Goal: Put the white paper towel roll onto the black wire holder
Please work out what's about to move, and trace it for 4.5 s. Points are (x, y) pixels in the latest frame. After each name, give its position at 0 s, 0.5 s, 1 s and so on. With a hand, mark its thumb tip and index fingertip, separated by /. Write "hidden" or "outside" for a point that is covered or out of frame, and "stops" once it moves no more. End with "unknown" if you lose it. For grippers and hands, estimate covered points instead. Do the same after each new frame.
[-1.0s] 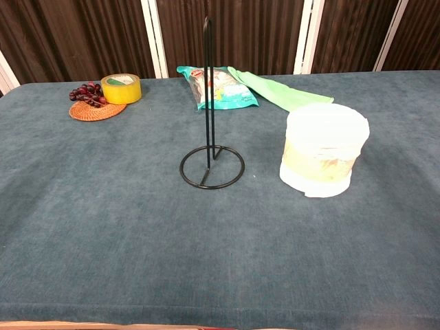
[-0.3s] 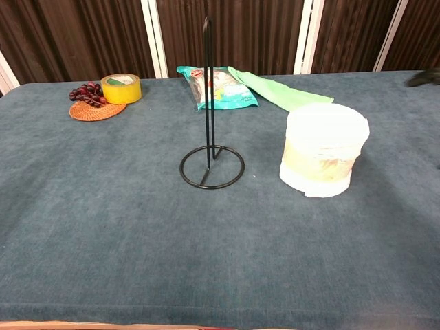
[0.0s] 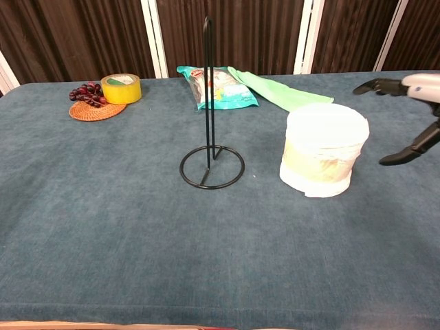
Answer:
white paper towel roll: (322, 149) (322, 149) (324, 150) (326, 122) (299, 57) (250, 6) (224, 1) (220, 15) (216, 80) (208, 135)
five-fingered robot hand: (380, 162)/(353, 92) (352, 162)/(330, 99) (337, 159)/(320, 104) (338, 125)/(327, 75) (341, 93)/(331, 39) outside outside outside (232, 19)/(222, 0) (242, 21)/(223, 0)

